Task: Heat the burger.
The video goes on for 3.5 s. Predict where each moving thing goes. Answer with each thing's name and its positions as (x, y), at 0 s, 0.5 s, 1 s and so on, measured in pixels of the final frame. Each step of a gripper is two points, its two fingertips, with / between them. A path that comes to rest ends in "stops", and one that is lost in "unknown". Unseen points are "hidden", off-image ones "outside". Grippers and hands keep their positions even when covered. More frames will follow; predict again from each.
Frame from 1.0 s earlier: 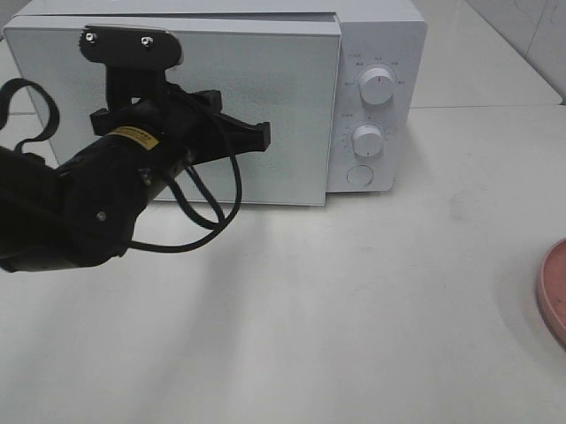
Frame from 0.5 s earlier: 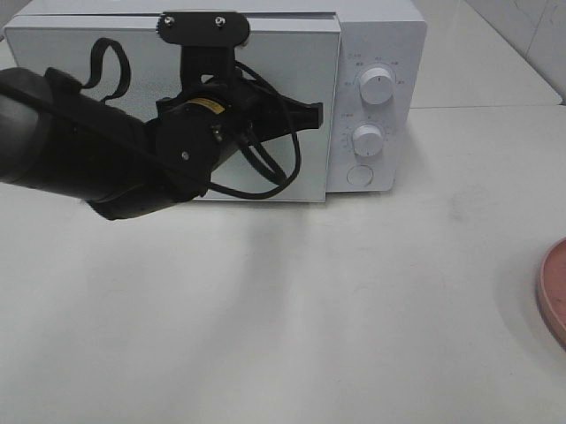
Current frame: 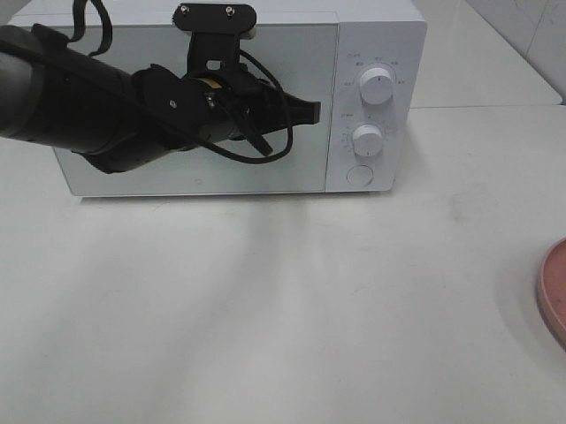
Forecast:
black robot gripper: (318, 114)/(315, 110) (338, 149)/(338, 143) (287, 254)/(292, 246) (183, 265)/(192, 256) outside outside outside outside

